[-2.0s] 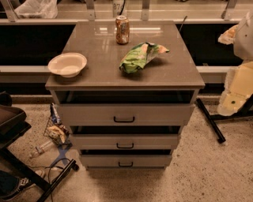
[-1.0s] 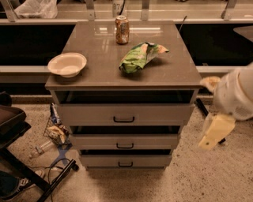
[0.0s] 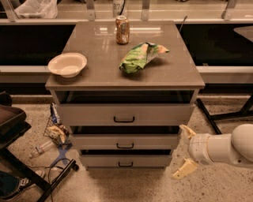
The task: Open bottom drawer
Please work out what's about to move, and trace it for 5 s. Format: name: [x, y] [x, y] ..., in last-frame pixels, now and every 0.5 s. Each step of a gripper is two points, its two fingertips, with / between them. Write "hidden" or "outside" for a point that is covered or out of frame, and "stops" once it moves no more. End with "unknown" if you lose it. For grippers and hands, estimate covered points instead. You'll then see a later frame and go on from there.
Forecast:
robot gripper with cream fingers: [180, 126]/[174, 177] [176, 131]/[169, 180] [168, 137]/[158, 180] [164, 146]/[155, 186] [161, 155]/[155, 192] [159, 155]/[152, 191] [153, 155]/[147, 189] [150, 153]/[145, 186] [150, 151]/[145, 184] [149, 152]/[144, 184] [147, 152]/[141, 177]

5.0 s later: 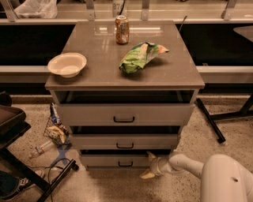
grey drawer with black handle: [126, 159] [125, 160] [125, 163] [125, 165] [125, 166] [125, 168] stops
robot gripper with cream fingers: [147, 152]/[141, 177] [145, 155]/[142, 170] [142, 161]/[141, 169] [143, 165]/[143, 172] [144, 168]/[144, 176] [145, 172]/[145, 179] [146, 175]/[146, 182] stops

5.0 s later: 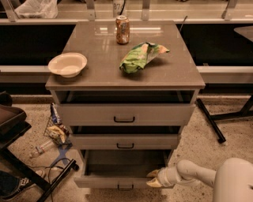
grey drawer with black handle: [125, 170] [125, 168] [125, 166] [125, 166] [125, 166] [125, 170] [125, 173] [125, 175] [125, 176] stops
robot gripper with cream fingers: [147, 176]/[146, 183] [150, 169]/[148, 190] [154, 163]/[150, 197] [153, 164]/[149, 195] [151, 167]/[147, 187] [151, 175]/[149, 186] [150, 182]/[150, 190] [152, 186]/[151, 194] [153, 191]/[153, 198] [154, 193]/[155, 200] [156, 194]/[156, 200]

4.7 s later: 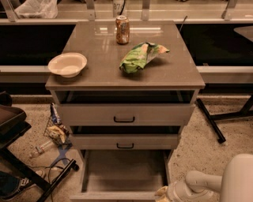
robot gripper with cream fingers: [155, 194]/[156, 200] [156, 194]/[157, 200] [157, 193]/[157, 196] [152, 181]/[152, 184] [149, 178]/[149, 181] [145, 180]/[145, 183] [142, 180]/[142, 183] [139, 181]/[140, 183] [139, 180]/[140, 183] [140, 184]/[141, 187] [141, 187]/[142, 191]

